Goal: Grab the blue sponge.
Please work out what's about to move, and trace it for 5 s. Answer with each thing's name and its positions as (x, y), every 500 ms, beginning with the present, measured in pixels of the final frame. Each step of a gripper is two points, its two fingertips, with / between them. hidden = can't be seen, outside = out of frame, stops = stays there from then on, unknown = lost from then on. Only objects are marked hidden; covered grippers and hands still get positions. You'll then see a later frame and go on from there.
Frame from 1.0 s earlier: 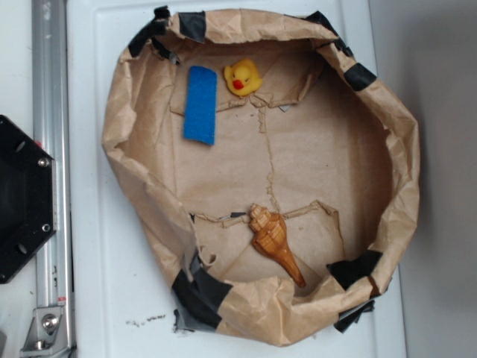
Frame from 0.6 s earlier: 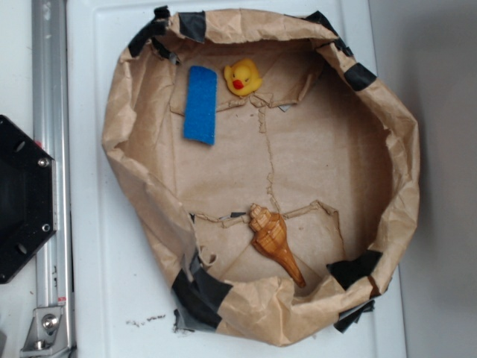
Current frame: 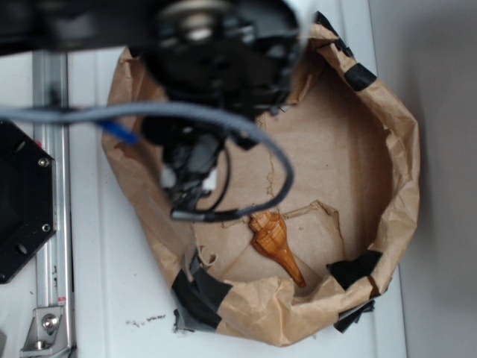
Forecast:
blue sponge: hidden (200, 105) hidden hidden hidden (200, 105) (200, 105) (217, 122) (219, 126) (222, 136) (224, 139)
black robot gripper: (179, 119)/(242, 119) (204, 122)/(261, 119) (179, 112)/(242, 104) (181, 112)/(242, 103) (183, 112)/(242, 101) (179, 108)/(232, 96) (162, 104)/(218, 93) (179, 95)/(226, 83) (170, 95)/(210, 81) (169, 92)/(203, 79) (164, 91)/(198, 76)

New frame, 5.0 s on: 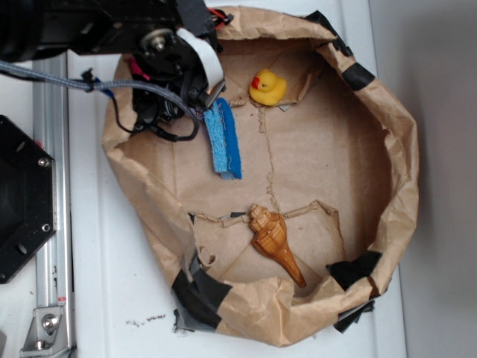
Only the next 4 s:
blue sponge: (224, 139) (224, 139) (224, 139) (224, 139) (226, 139) (233, 140) (239, 142) (243, 139) (253, 127)
yellow rubber duck: (268, 88) (268, 88) (268, 88) hidden (268, 88) hidden hidden hidden (286, 78)
black robot gripper: (164, 91)/(198, 76) (179, 96)/(222, 80) (192, 121)/(242, 101) (198, 132)/(249, 109) (194, 138)/(241, 113) (204, 137)/(245, 114) (215, 136)/(248, 114) (219, 135)/(247, 116) (229, 124)/(253, 105)

